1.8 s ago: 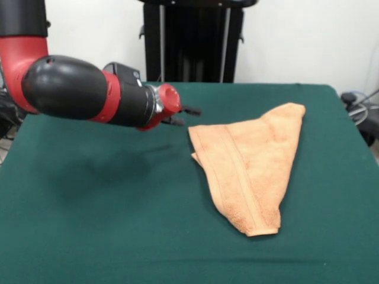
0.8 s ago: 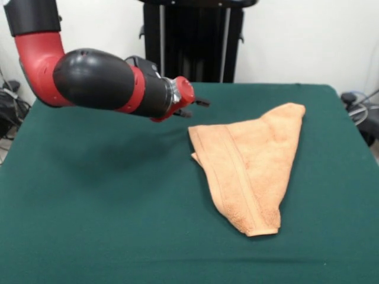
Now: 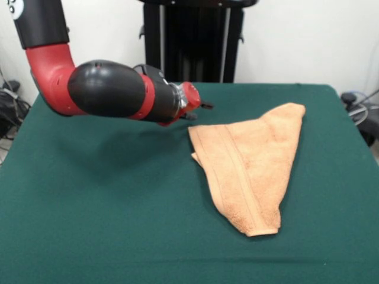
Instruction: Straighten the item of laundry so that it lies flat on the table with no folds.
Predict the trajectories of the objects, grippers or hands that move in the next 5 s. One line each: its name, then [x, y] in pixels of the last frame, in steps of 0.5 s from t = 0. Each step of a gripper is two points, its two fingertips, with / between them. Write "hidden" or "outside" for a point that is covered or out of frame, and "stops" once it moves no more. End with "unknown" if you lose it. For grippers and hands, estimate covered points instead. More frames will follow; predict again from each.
gripper: [210, 108]/[197, 117] [208, 114]/[195, 123] [209, 116]/[195, 125] [209, 117]/[195, 127] stops

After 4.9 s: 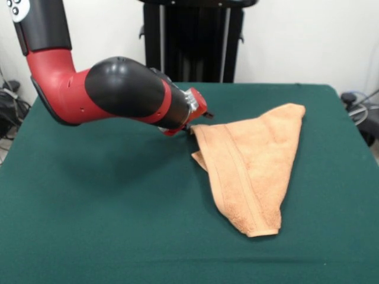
orange towel: [249, 166] [249, 166] [249, 166] [249, 166] [249, 166] [249, 166] [249, 166] [249, 167] [251, 169] [257, 175] [268, 183]
gripper: [210, 118]/[196, 129] [211, 119]/[197, 130] [211, 120]/[197, 131] [212, 120]/[198, 131] [213, 121]/[199, 132] [215, 124]/[201, 134] [215, 124]/[201, 135] [206, 137]/[206, 137] [207, 139]/[207, 139] [211, 143]/[211, 143] [222, 152]/[221, 153]

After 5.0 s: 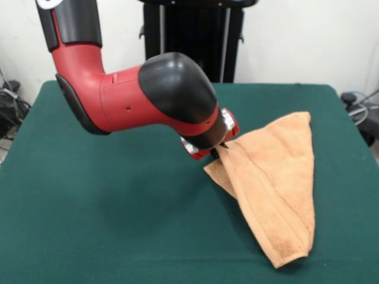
orange towel: [269, 184] [275, 188] [274, 188] [275, 189] [280, 190] [284, 190] [284, 191] [286, 191] [288, 190] stops
gripper: [223, 154]/[223, 154] [225, 158]/[225, 158] [223, 159]/[223, 159] [223, 160]/[222, 160] [233, 154]/[233, 154] [249, 149]/[248, 149] [246, 152]/[245, 152] [250, 156]/[249, 156] [258, 155]/[257, 155] [265, 151]/[265, 151] [270, 146]/[269, 146]

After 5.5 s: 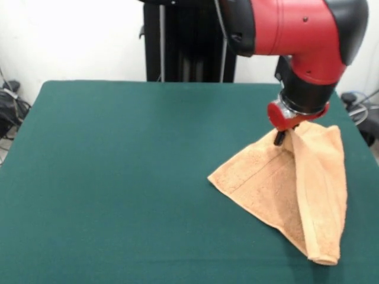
gripper: [283, 143]/[282, 143] [288, 147]/[287, 147] [286, 150]/[286, 151] [287, 148]/[287, 148] [296, 145]/[295, 145] [296, 150]/[296, 150] [297, 156]/[296, 156] [303, 149]/[302, 149] [302, 144]/[301, 144] [301, 145]/[301, 145] [303, 136]/[303, 136]

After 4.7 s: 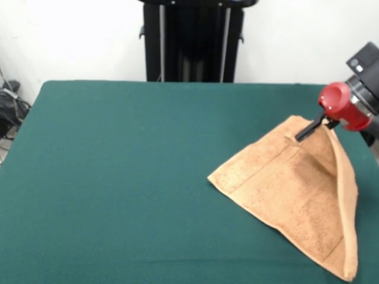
orange towel: [296, 191] [296, 188] [297, 188] [298, 188] [299, 188] [300, 187] [302, 186] [303, 185] [303, 183] [303, 180] [302, 177]
gripper: [301, 142]/[300, 141] [307, 133]/[307, 133] [317, 133]/[316, 133] [318, 138]/[318, 138] [320, 136]/[320, 136] [329, 135]/[329, 135] [338, 137]/[338, 136] [344, 140]/[344, 139] [350, 140]/[350, 140] [359, 137]/[359, 137] [367, 140]/[367, 140]

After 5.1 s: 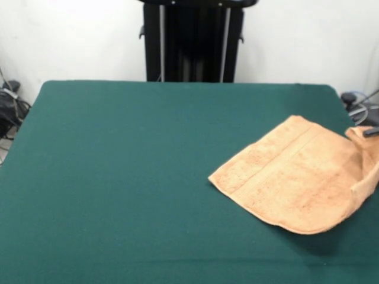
orange towel: [302, 177] [309, 191] [310, 192] [313, 197] [313, 197] [313, 197] [313, 197] [313, 197] [314, 197] stops
gripper: [367, 141]/[367, 141] [364, 149]/[365, 138] [363, 148]/[363, 136] [371, 136]/[372, 124] outside outside outside/[375, 180] [354, 207]/[328, 202] [367, 195]/[342, 192] outside/[361, 182] outside/[369, 185]

